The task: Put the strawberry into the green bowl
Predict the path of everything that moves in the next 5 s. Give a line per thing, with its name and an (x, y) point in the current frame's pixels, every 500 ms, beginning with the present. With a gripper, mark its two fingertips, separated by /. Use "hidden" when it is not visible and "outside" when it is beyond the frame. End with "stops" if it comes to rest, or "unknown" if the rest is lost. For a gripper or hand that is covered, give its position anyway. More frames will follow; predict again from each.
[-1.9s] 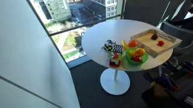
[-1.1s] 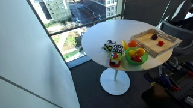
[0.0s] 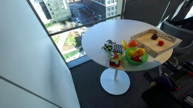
gripper: outside/(186, 8) outside/(181, 9) (188, 9)/(177, 11) (187, 9)/(176, 11) (188, 9)/(176, 11) (186, 12)/(174, 14) (184, 15)/(173, 17) (180, 20)/(169, 22) (174, 25)/(165, 28) (172, 28)/(163, 31) (171, 28)/(163, 31)

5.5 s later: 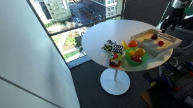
red strawberry: (161, 43) (161, 43) (161, 43) (161, 43) (161, 43) (161, 43) (161, 43) (162, 42) (162, 39) (160, 37) (158, 37)
gripper: (172, 30)/(163, 33) (172, 34)/(163, 36) (170, 36)/(162, 39) (168, 38)/(160, 41) (165, 39)/(158, 43) (164, 40)/(157, 44) (162, 43)/(158, 44) (162, 42)/(159, 43) (164, 38)/(160, 40) (162, 36)/(158, 38) (159, 36)/(155, 38)

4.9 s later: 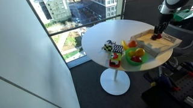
red strawberry: (159, 36) (156, 38) (155, 38) (155, 39) (151, 39) (146, 41) (143, 43) (141, 46) (142, 50) (144, 54) (145, 56)
gripper: (160, 36)/(156, 38) (156, 37)/(153, 40) (155, 38)/(152, 40) (155, 38)/(152, 41) (151, 38)/(149, 41) (146, 39)/(144, 42) (142, 40)/(140, 44) (139, 43)/(138, 47) (141, 47)/(140, 51) (142, 47)/(140, 52) (143, 44)/(141, 51)

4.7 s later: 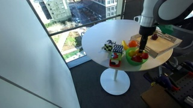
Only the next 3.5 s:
gripper: (142, 45)/(140, 53) (144, 42)/(141, 49) (149, 38)/(144, 43) (155, 34)/(149, 39) (164, 29)/(157, 34) (175, 20)/(166, 24) (179, 13)/(170, 17) (179, 11)/(171, 15)

